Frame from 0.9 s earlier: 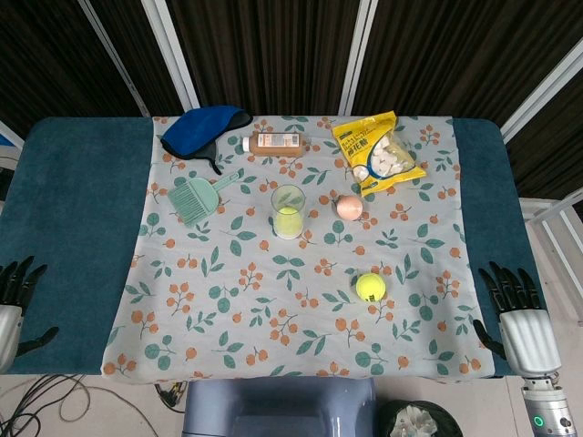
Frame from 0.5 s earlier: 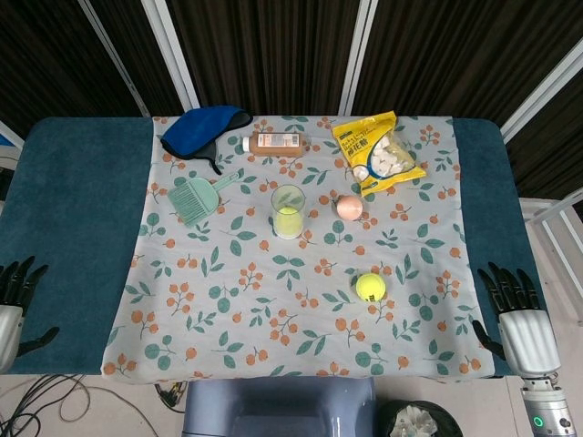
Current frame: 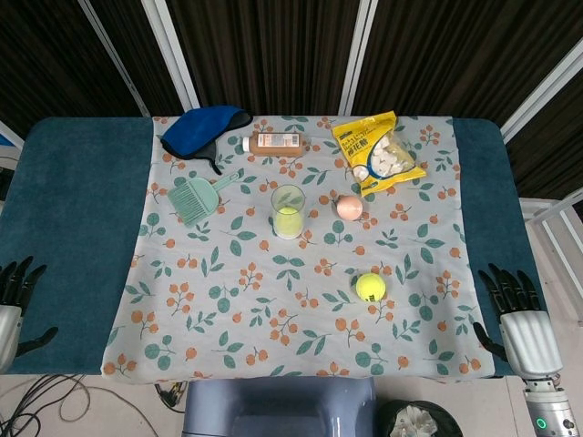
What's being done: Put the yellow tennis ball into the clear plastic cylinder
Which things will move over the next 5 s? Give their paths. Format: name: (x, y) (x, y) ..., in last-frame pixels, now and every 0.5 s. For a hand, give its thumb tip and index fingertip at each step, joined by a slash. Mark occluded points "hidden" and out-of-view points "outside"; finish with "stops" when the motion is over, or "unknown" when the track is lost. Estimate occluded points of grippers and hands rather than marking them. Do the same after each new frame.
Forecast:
yellow tennis ball: (371, 288) (371, 288) (371, 288) (371, 288) (371, 288) (369, 285) (359, 251) (328, 213) (297, 194) (284, 199) (289, 207)
left robot hand: (56, 329)/(46, 266) (57, 328)/(46, 266) (54, 326)/(40, 264) (51, 325)/(37, 263) (49, 324)/(34, 262) (46, 324)/(31, 262) (45, 325)/(29, 262) (42, 324)/(26, 262) (40, 323)/(24, 261) (38, 324)/(19, 261) (36, 323)/(17, 261)
right robot hand: (475, 323)/(479, 270) (451, 330)/(453, 274) (412, 322)/(406, 267) (383, 317)/(371, 265) (371, 310)/(359, 267) (364, 301)/(357, 271) (352, 267)/(346, 238) (323, 229)/(315, 198) (292, 212)/(285, 180) (279, 214)/(272, 180) (290, 217)/(279, 166)

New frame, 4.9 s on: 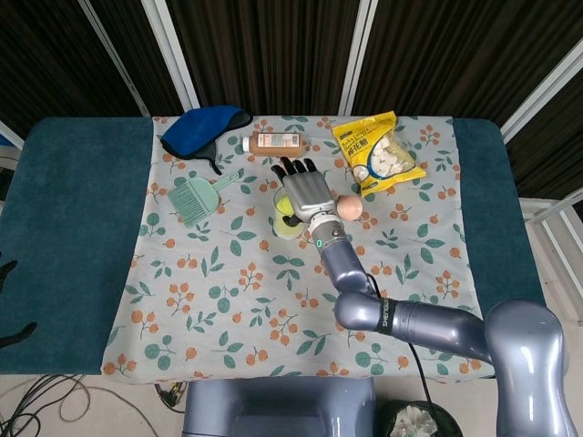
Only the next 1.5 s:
right robot hand: (283, 218)/(272, 168) (330, 214)/(320, 156) (409, 251)/(405, 190) (467, 324)/(468, 268)

